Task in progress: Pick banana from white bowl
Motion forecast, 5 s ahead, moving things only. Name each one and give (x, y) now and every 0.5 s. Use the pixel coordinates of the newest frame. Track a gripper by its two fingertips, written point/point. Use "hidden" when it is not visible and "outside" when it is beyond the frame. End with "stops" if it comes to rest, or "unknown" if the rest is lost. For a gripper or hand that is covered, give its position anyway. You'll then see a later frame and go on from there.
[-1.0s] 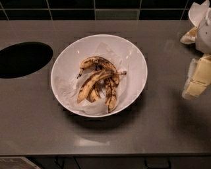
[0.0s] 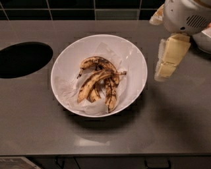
robot gripper: (159, 79)/(152, 22) (154, 79)/(146, 22) (138, 80)/(128, 24) (128, 84)/(116, 30) (120, 81)/(112, 40) (114, 78)/(109, 49) (110, 79)/(104, 52) (108, 80)/(101, 54) (106, 81)/(100, 56) (105, 82)/(98, 58) (104, 83)/(97, 60)

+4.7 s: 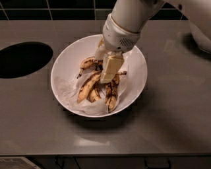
brown-spotted banana: (95, 81) (95, 81) (95, 81) (95, 81) (95, 81) (95, 81) (95, 82) (94, 85) (93, 84) (92, 81) (89, 75)
robot gripper: (104, 82)/(98, 58) (103, 83)/(97, 61) (102, 85)/(96, 62) (101, 86)/(95, 64) (101, 88)/(94, 67) (100, 90)/(94, 70) (99, 87)/(95, 72) (99, 87)/(96, 76) (99, 86)/(96, 75) (98, 82)/(95, 71) (95, 76)/(93, 62)

